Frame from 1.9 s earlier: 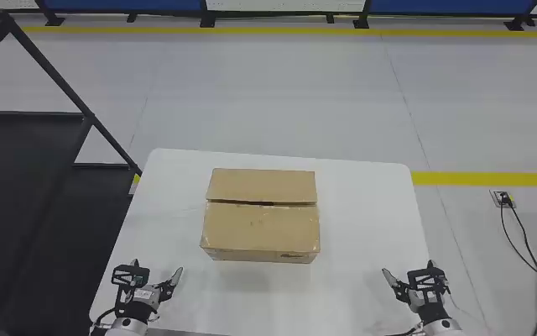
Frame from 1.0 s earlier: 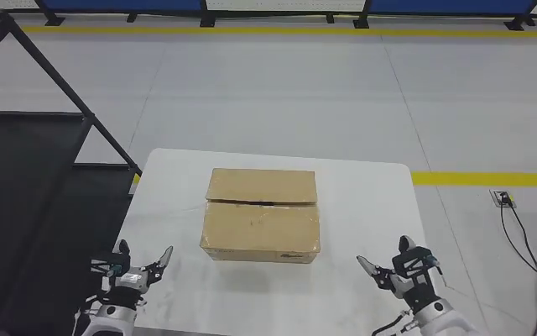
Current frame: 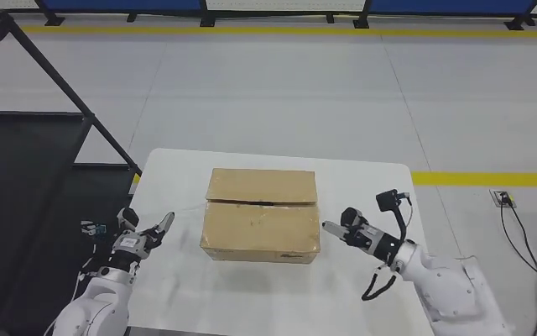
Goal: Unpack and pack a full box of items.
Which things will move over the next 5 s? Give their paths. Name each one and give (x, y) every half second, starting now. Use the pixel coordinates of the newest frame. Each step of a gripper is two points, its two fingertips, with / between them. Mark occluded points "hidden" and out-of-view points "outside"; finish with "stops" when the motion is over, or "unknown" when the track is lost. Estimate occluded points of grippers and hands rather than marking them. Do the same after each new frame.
robot's left gripper: (127, 211)/(175, 214) (127, 219)/(173, 222) (127, 219)/(173, 222) (135, 219)/(179, 230) (129, 223)/(178, 226) (160, 223)/(207, 233) (139, 229)/(186, 232) (139, 228)/(186, 233) (156, 231)/(196, 256) (166, 241)/(204, 272) (167, 241)/(204, 272)
robot's right gripper: (323, 225)/(345, 214) (301, 217)/(323, 212) (311, 234)/(314, 223) (316, 290)/(317, 259) (314, 229)/(328, 217) (310, 220)/(330, 212) (305, 224)/(314, 218) (323, 246)/(311, 231) (315, 289)/(312, 264) (318, 234)/(311, 236) (315, 195)/(309, 220)

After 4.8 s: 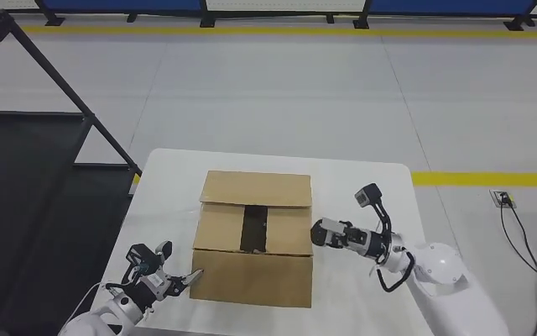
robot's left gripper: (166, 241)/(204, 272) (166, 241)/(204, 272) (170, 245)/(208, 276) (171, 245)/(209, 276) (175, 248)/(214, 279) (182, 251)/(220, 283) (180, 250)/(220, 283) (123, 245)/(171, 263) (132, 245)/(179, 265) (148, 247)/(194, 271) (161, 241)/(212, 264)
robot's right gripper: (322, 221)/(312, 231) (306, 183)/(301, 213) (303, 131)/(296, 166) (303, 130)/(294, 165) (283, 122)/(290, 157) (279, 130)/(294, 163) (274, 121)/(284, 155) (233, 165)/(251, 191) (231, 173)/(253, 198) (224, 182)/(242, 205) (225, 174)/(230, 198)

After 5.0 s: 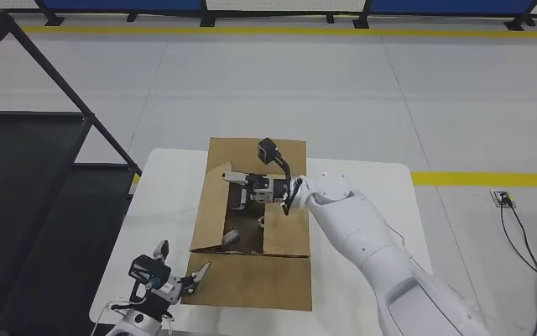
robot's left gripper: (161, 241)/(212, 264) (162, 226)/(217, 243) (117, 237)/(176, 240) (136, 227)/(189, 233) (151, 228)/(201, 237) (132, 241)/(191, 249) (147, 237)/(207, 250) (124, 241)/(185, 241) (119, 247)/(177, 246) (119, 245)/(177, 242) (109, 246)/(175, 243)
robot's right gripper: (225, 174)/(230, 198) (217, 176)/(222, 200) (221, 174)/(241, 192) (227, 179)/(249, 195) (218, 183)/(234, 201) (202, 175)/(215, 195) (182, 182)/(203, 199) (185, 184)/(204, 197) (263, 155)/(274, 171) (295, 162)/(291, 176) (305, 173)/(297, 183)

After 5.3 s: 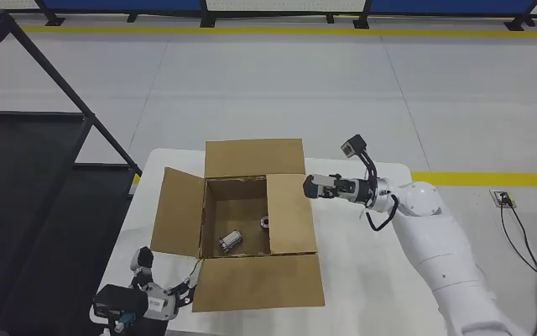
brown cardboard box: (258, 224) (258, 224) (258, 224) (259, 224) (260, 223) (265, 222) (276, 220) (287, 219) (290, 222) stops
silver metal cylinder: (231, 240) (231, 240) (231, 240) hidden hidden hidden hidden hidden (308, 249) (308, 249) hidden
robot's left gripper: (138, 248)/(206, 260) (195, 229)/(250, 252) (209, 222)/(260, 242) (249, 211)/(290, 223) (267, 206)/(307, 215) (281, 197)/(323, 207) (308, 195)/(353, 209) (325, 204)/(373, 220) (314, 197)/(362, 210) (313, 200)/(361, 215) (334, 199)/(385, 220)
robot's right gripper: (314, 178)/(305, 185) (332, 192)/(322, 196) (324, 208)/(319, 201) (358, 217)/(353, 203) (373, 217)/(371, 210) (364, 214)/(362, 213) (399, 205)/(388, 197) (436, 201)/(419, 185) (425, 203)/(410, 186) (420, 201)/(407, 182) (443, 201)/(426, 180)

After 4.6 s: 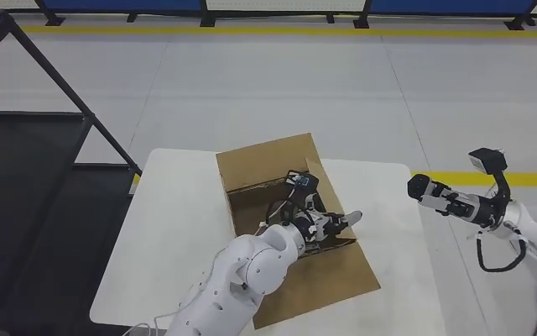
robot's left gripper: (315, 200)/(364, 216) (337, 198)/(390, 219) (353, 200)/(405, 220) (352, 206)/(403, 229) (347, 185)/(401, 205) (268, 188)/(329, 213) (241, 268)/(286, 315) (245, 265)/(289, 308) (256, 268)/(293, 316) (232, 249)/(273, 286) (194, 228)/(236, 244)
robot's right gripper: (423, 201)/(410, 182) (450, 201)/(433, 180) (471, 204)/(451, 183) (466, 208)/(448, 186) (462, 201)/(441, 180) (417, 209)/(400, 181) (402, 191)/(386, 166) (400, 187)/(384, 163) (404, 188)/(388, 165) (403, 186)/(386, 165) (400, 186)/(385, 165)

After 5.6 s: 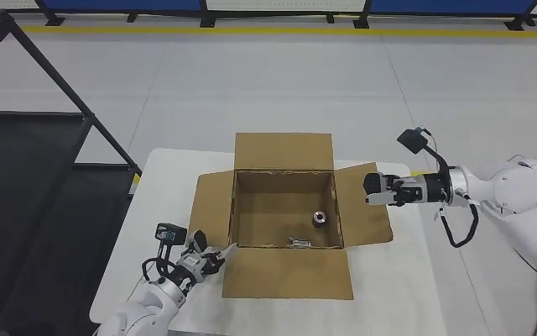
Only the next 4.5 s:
robot's left gripper: (199, 234)/(239, 246) (188, 230)/(228, 242) (188, 230)/(228, 242) (184, 225)/(223, 236) (108, 219)/(136, 212) (108, 218)/(137, 212) (105, 214)/(132, 208) (113, 220)/(144, 217) (121, 226)/(156, 225) (131, 230)/(168, 230)
robot's right gripper: (369, 201)/(365, 184) (347, 219)/(350, 188) (303, 224)/(325, 178) (304, 228)/(322, 178) (293, 212)/(302, 159) (292, 215)/(300, 161) (287, 223)/(284, 175) (306, 230)/(298, 186) (314, 237)/(311, 195) (317, 234)/(316, 204)

